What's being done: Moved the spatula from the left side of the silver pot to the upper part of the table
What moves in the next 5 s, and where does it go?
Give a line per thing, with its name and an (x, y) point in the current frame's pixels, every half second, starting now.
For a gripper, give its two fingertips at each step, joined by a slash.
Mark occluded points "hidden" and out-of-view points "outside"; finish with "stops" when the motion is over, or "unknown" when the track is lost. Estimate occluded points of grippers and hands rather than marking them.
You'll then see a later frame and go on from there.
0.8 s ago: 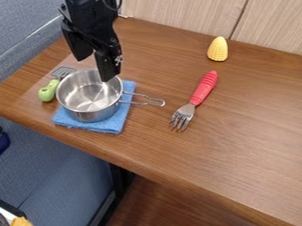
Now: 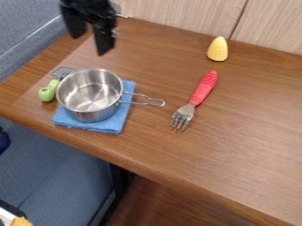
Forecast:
green-handled spatula: (55, 84) (55, 84) (55, 84) (56, 84) (57, 83) (57, 79) (51, 61) (77, 28) (133, 8) (177, 34) (189, 44)
black robot gripper: (77, 36)/(104, 53) (42, 57)/(71, 71) (6, 79)/(39, 89) (18, 87)/(48, 96) (30, 94)/(54, 101) (38, 95)/(55, 99) (31, 77)/(49, 81) (60, 42)/(78, 46) (119, 20)/(135, 26) (164, 47)/(178, 53) (176, 57)/(190, 62)

